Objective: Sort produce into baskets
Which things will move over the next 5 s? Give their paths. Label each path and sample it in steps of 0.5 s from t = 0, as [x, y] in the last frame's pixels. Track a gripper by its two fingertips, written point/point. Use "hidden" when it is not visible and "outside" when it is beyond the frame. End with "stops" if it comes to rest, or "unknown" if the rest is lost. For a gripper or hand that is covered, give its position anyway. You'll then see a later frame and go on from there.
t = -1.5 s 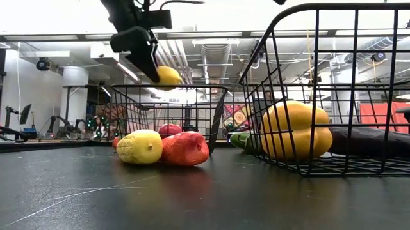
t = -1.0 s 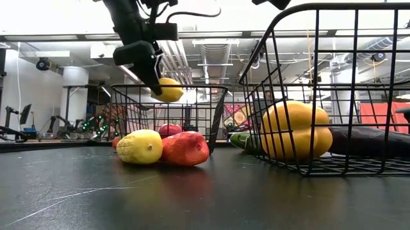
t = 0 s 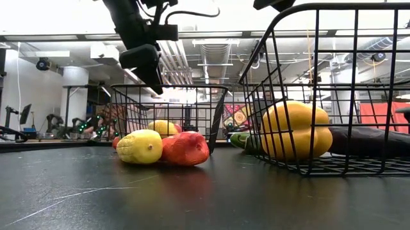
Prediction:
yellow lemon: [162, 131] [159, 133] [156, 136] stops
left gripper: [160, 95]/[164, 91] [136, 81]/[141, 78] [112, 68]/[118, 65] [96, 66]/[103, 63] [92, 80]/[99, 77] [91, 93]/[97, 91] [92, 105]/[98, 103] [94, 117]/[99, 114] [101, 124]/[105, 121] [109, 128]/[113, 125] [113, 134]/[117, 131]
right gripper: [257, 10]/[253, 7] [256, 14]/[252, 11] [255, 17]/[252, 15] [254, 20]/[250, 17] [253, 21]/[249, 18] [251, 20]/[247, 17] [249, 18]/[246, 15] [248, 16]/[244, 13] stops

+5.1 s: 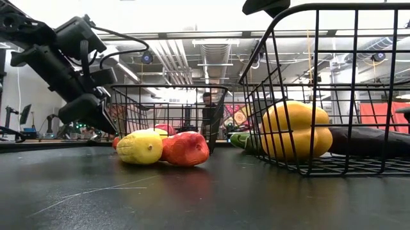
small strawberry: [119, 143] [119, 143] [119, 143] [120, 143] hidden [122, 141] [113, 131] [111, 107] [139, 60] [183, 70] [174, 83]
left gripper: [113, 135]/[118, 132] [115, 141]/[120, 137] [117, 148]/[122, 143] [118, 153]/[124, 147] [121, 151]/[125, 146] [120, 146]/[124, 142] [108, 136]/[113, 133] [106, 109]/[111, 105] [134, 62]/[138, 59] [179, 73]/[184, 70] [171, 88]/[175, 84]
right gripper: [246, 15]/[242, 11] [246, 15]/[242, 11] [246, 15]/[242, 11] [246, 15]/[242, 11] [246, 15]/[242, 11] [246, 15]/[242, 11] [246, 15]/[242, 11] [247, 20]/[243, 16] [246, 27]/[242, 24] [242, 22]/[238, 19] [242, 24]/[238, 20]

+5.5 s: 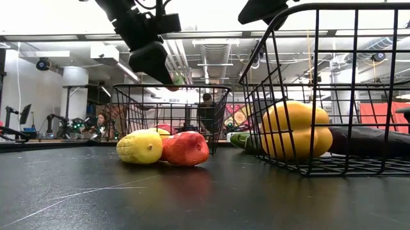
small strawberry: [174, 83] [187, 107] [199, 131] [207, 145] stops
long yellow squash: [140, 147] [140, 147] [140, 147] [140, 147] [140, 147] [140, 147] [140, 147] [140, 147] [140, 147] [135, 147] [119, 148]
left gripper: [171, 88]/[175, 84] [155, 62]/[159, 59] [139, 37]/[143, 34] [130, 22]/[134, 19] [129, 24]/[134, 21] [127, 35]/[135, 32] [122, 68]/[137, 61] [117, 105]/[140, 93] [111, 142]/[142, 125] [121, 161]/[147, 137] [119, 169]/[137, 146]
right gripper: [242, 24]/[238, 20] [243, 29]/[239, 25] [243, 34]/[240, 30] [253, 41]/[250, 37] [274, 61]/[270, 59] [274, 63]/[270, 61] outside outside outside outside outside

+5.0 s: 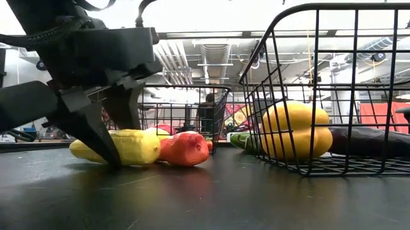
long yellow squash: [119, 148] [124, 27] hidden hidden hidden hidden hidden [288, 16] [363, 58] [377, 88] [399, 119]
right gripper: outside outside outside outside outside outside outside [299, 20]/[284, 16] [386, 62]/[364, 62] [401, 85]/[377, 84] [400, 85]/[374, 86]

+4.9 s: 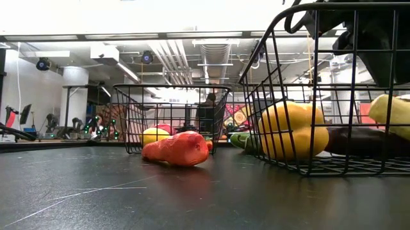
long yellow squash: [398, 117] [402, 126] [405, 135] [407, 142] stops
right gripper: [409, 86]/[382, 88] [361, 81]/[340, 80] [311, 75]/[298, 72] [271, 74]/[266, 70] [270, 91]/[273, 89] [268, 108]/[280, 108] [263, 122]/[287, 122] [264, 136]/[288, 136] [264, 135]/[286, 136] [264, 131]/[283, 132] [264, 127]/[281, 129]

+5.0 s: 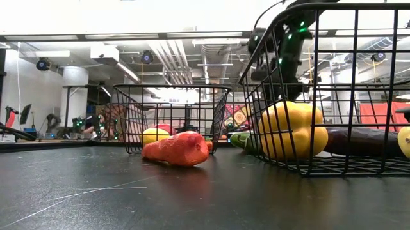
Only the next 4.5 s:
dark red round fruit: hidden [255, 74] [233, 22] [220, 6] [213, 1] hidden [211, 1] hidden [209, 1] [210, 2]
left gripper: outside outside outside outside [197, 0]/[199, 0] [205, 0]/[206, 0] [209, 0]/[209, 0] stops
right gripper: [264, 127]/[281, 129] [249, 72]/[264, 76] [232, 19]/[238, 28] [223, 4]/[225, 9] [218, 0]/[218, 0] stops

